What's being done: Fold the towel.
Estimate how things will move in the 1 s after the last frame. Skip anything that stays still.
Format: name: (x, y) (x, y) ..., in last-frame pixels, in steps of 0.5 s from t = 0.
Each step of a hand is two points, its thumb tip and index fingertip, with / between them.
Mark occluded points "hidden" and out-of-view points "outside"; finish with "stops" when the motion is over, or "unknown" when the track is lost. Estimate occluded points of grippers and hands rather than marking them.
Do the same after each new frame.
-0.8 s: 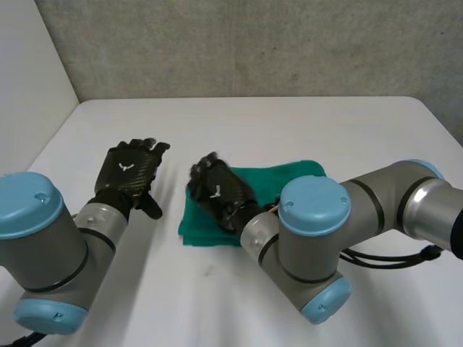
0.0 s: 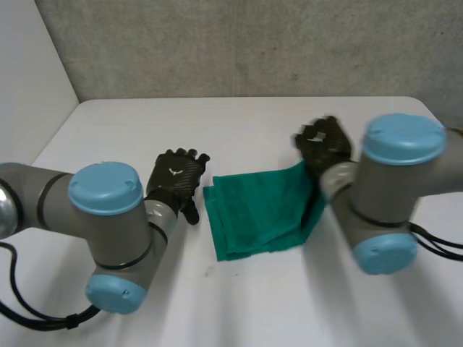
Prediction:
green towel: (262, 211) (247, 213) (247, 214)
left robot hand: (194, 221)/(208, 158) (181, 197)/(187, 129) (226, 244)/(226, 183)
right robot hand: (306, 167)/(297, 140) (236, 200)/(222, 165) (274, 236)/(262, 185)

